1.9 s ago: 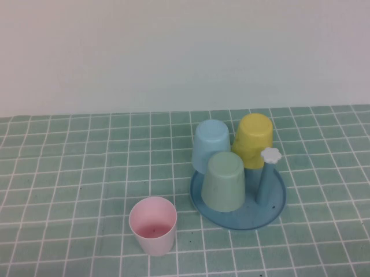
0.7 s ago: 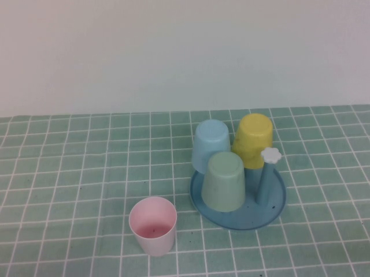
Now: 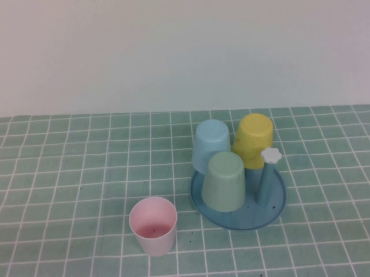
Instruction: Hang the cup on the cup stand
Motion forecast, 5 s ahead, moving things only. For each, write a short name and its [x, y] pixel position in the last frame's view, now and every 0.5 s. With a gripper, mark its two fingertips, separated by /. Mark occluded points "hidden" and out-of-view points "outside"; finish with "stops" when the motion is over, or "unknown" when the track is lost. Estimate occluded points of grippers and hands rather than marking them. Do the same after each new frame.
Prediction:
pink cup: [153, 226] [153, 226] [153, 226] [153, 226] [153, 226] [153, 226] [149, 219] [206, 168] [255, 176] [280, 179] [284, 174]
robot's left gripper: outside outside [32, 189]/[32, 189] [112, 191]/[112, 191] [137, 210]/[140, 213] [143, 221]/[155, 229] [143, 224]/[144, 224] [199, 162]/[199, 162] [245, 184]/[246, 184] [268, 182]/[268, 182] [271, 181]/[272, 181]
robot's right gripper: outside outside outside outside outside outside outside outside [341, 252]/[353, 207] [311, 231]/[329, 173] [285, 221]/[303, 172]

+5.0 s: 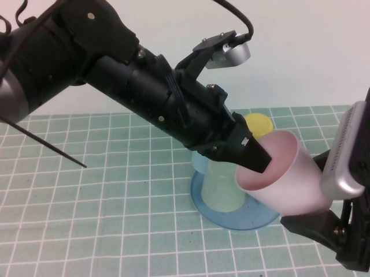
pink cup: [284, 174] [282, 177] [304, 178] [318, 179] [314, 181] [297, 182] [301, 161] [326, 74] [346, 46] [340, 77] [348, 75]
robot's left gripper: [271, 181]/[272, 181] [264, 184]/[267, 185] [259, 165]/[273, 172] [280, 187]/[293, 200] [295, 202]/[307, 219] [301, 209]/[308, 219] [298, 199]/[299, 200] [353, 87]/[353, 87] [358, 76]/[358, 75] [351, 100]/[351, 100] [362, 100]/[362, 101]
robot's right gripper: [285, 222]/[303, 171] [286, 219]/[299, 177] [300, 231]/[312, 188] [327, 221]/[344, 182] [314, 228]/[333, 191] [288, 227]/[306, 190] [299, 226]/[321, 182] outside outside outside outside

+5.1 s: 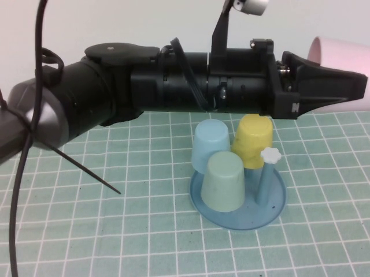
pink cup: [350, 75] [339, 65] [335, 62] [334, 63] [339, 77] [351, 66] [362, 56] [346, 99] [307, 122] [287, 122] [279, 139]
robot's left gripper: [367, 102]/[368, 103] [357, 92]/[357, 92] [352, 88]/[353, 89] [355, 88]/[355, 88] [362, 104]/[362, 104] [355, 105]/[369, 112] [302, 91]/[314, 97] [263, 110]/[273, 120] [178, 134]/[194, 146] [167, 148]/[182, 160] [167, 148]/[182, 160]
robot's right gripper: outside outside/[356, 114] outside/[354, 94] [368, 43]/[332, 87] [359, 51]/[328, 91] [356, 49]/[333, 84] outside [323, 94]/[366, 73] [284, 126]/[321, 104] [264, 122]/[299, 113] [257, 142]/[290, 132]

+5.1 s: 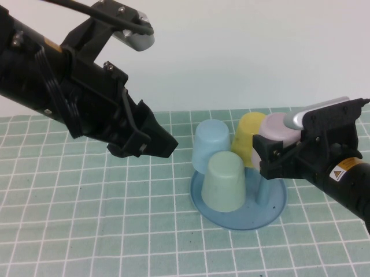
pink cup: [277, 143] [271, 172] [270, 173] [268, 174] stops
robot's left gripper: [167, 148]/[182, 160] [167, 148]/[181, 161] [173, 158]/[175, 160] [146, 122]/[146, 122] [86, 188]/[86, 188] [73, 187]/[73, 187] [32, 187]/[32, 187] outside outside stops
robot's right gripper: [257, 143]/[290, 133] [252, 151]/[290, 139] [284, 108]/[288, 106] outside outside outside outside outside outside outside outside

